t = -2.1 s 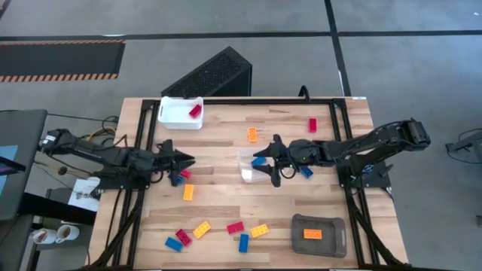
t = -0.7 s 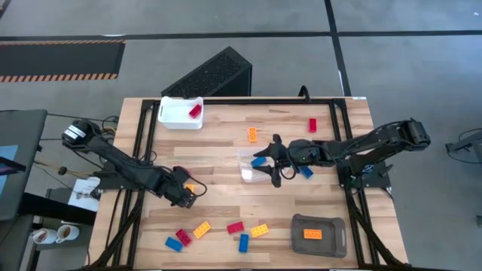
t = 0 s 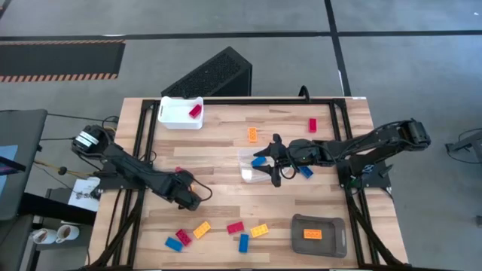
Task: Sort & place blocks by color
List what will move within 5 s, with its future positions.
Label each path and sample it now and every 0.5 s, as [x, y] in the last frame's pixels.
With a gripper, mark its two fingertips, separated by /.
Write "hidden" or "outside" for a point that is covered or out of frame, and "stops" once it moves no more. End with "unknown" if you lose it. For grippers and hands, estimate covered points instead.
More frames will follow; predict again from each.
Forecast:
yellow block: [190, 191] [203, 191] [217, 173] [230, 154] [231, 155] [232, 155] [233, 155] [263, 171] [296, 206] [304, 221] [301, 228]
robot's left gripper: [181, 190]/[192, 198] [202, 189]/[205, 193] [229, 171]/[230, 176] [233, 156]/[233, 161] [235, 156]/[235, 161] [236, 159]/[235, 164] [236, 154]/[236, 163] [234, 149]/[236, 161] stops
robot's right gripper: [252, 167]/[254, 155] [252, 163]/[255, 151] [251, 159]/[254, 147] [246, 151]/[249, 139] [237, 159]/[239, 144] [227, 162]/[230, 146] [228, 159]/[229, 152] [256, 172]/[256, 165] [296, 217]/[295, 209] [302, 229]/[302, 221] [303, 237]/[304, 225]

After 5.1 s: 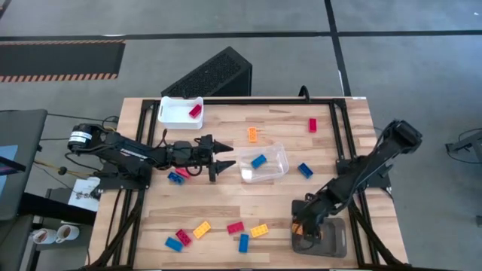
robot's left gripper: [234, 149]/[236, 161] [233, 149]/[236, 161] [233, 150]/[236, 162] [233, 151]/[236, 162] [231, 158]/[233, 170] [190, 164]/[196, 175] [174, 170]/[180, 181] [176, 168]/[181, 180] [177, 173]/[180, 186] [181, 175]/[182, 188] [173, 170]/[176, 183]
robot's right gripper: [303, 235]/[304, 224] [304, 175]/[312, 165] [298, 166]/[305, 157] [302, 168]/[309, 159] [299, 169]/[306, 160] [295, 169]/[301, 160] stops

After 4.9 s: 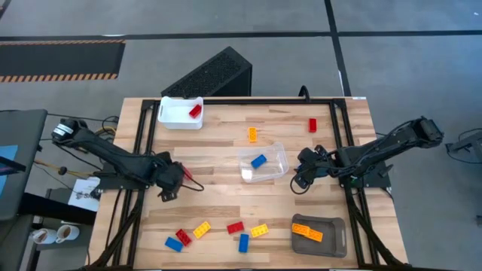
blue block: hidden hidden hidden hidden [188, 193] [212, 180] [242, 166] [253, 165] [254, 169] [256, 174] [256, 175]
robot's left gripper: [174, 171]/[177, 184] [177, 172]/[181, 185] [181, 185]/[184, 197] [179, 184]/[183, 197] [180, 188]/[184, 197] [209, 185]/[210, 189] [245, 161]/[245, 166] [256, 159]/[257, 166] [250, 151]/[252, 162] [223, 166]/[225, 177] [218, 199]/[219, 209]
robot's right gripper: [293, 170]/[300, 161] [293, 170]/[299, 161] [292, 170]/[299, 161] [292, 170]/[298, 162] [292, 171]/[298, 162] [283, 174]/[287, 164] [278, 171]/[281, 159] stops

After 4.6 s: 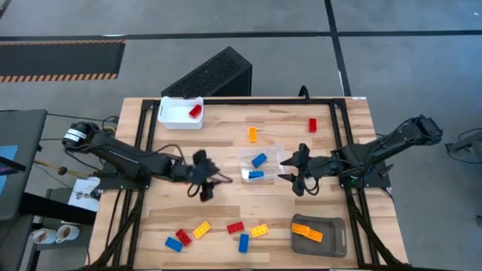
red block: [313, 125] [313, 125] [313, 125] [313, 125] [313, 125] hidden hidden [307, 125] [279, 136] [252, 148] [245, 154]
robot's left gripper: [220, 171]/[222, 182] [215, 205]/[215, 216] [210, 204]/[209, 216] [210, 178]/[212, 191] [202, 157]/[203, 167] [209, 158]/[209, 167] [211, 157]/[212, 165] [211, 157]/[212, 165] [214, 157]/[215, 167] [230, 147]/[234, 161] [237, 148]/[239, 162]
robot's right gripper: [278, 175]/[280, 164] [276, 174]/[279, 162] [270, 181]/[272, 169] [285, 147]/[294, 139] [302, 131]/[311, 128] [307, 126]/[318, 125] [308, 128]/[317, 126] [306, 132]/[310, 131] [277, 138]/[281, 135] [253, 154]/[255, 149] [241, 168]/[242, 161]

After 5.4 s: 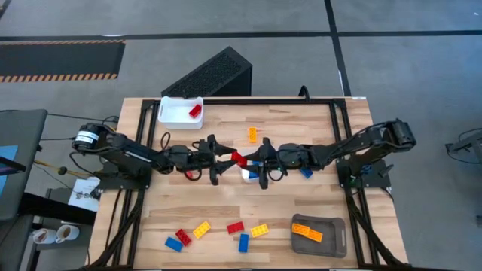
red block: [239, 159] [222, 142] [206, 125] [189, 111] hidden [187, 120] stops
robot's left gripper: [237, 150]/[239, 159] [237, 150]/[238, 155] [210, 123]/[213, 126] [185, 106]/[189, 108] [181, 104]/[193, 108] [207, 118]/[213, 125] [211, 132]/[214, 140] stops
robot's right gripper: [241, 167]/[242, 160] [242, 167]/[244, 157] [246, 164]/[249, 155] [246, 164]/[249, 155] [246, 164]/[249, 155] [248, 162]/[251, 153] [266, 161]/[270, 151] [298, 162]/[304, 154] [304, 176]/[312, 167] [303, 176]/[314, 165] [303, 178]/[310, 170]

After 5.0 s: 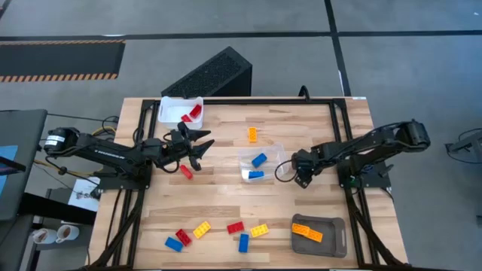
blue block: hidden hidden [283, 150] [277, 156] [272, 162] [272, 167] stops
robot's right gripper: [303, 178]/[310, 170] [310, 167]/[314, 164] [280, 156]/[283, 151] [272, 156]/[273, 151] [270, 160]/[273, 154] [268, 162]/[271, 155] [265, 162]/[268, 155] [261, 173]/[262, 163] [267, 210]/[264, 197] [256, 215]/[254, 204] [258, 235]/[255, 226]

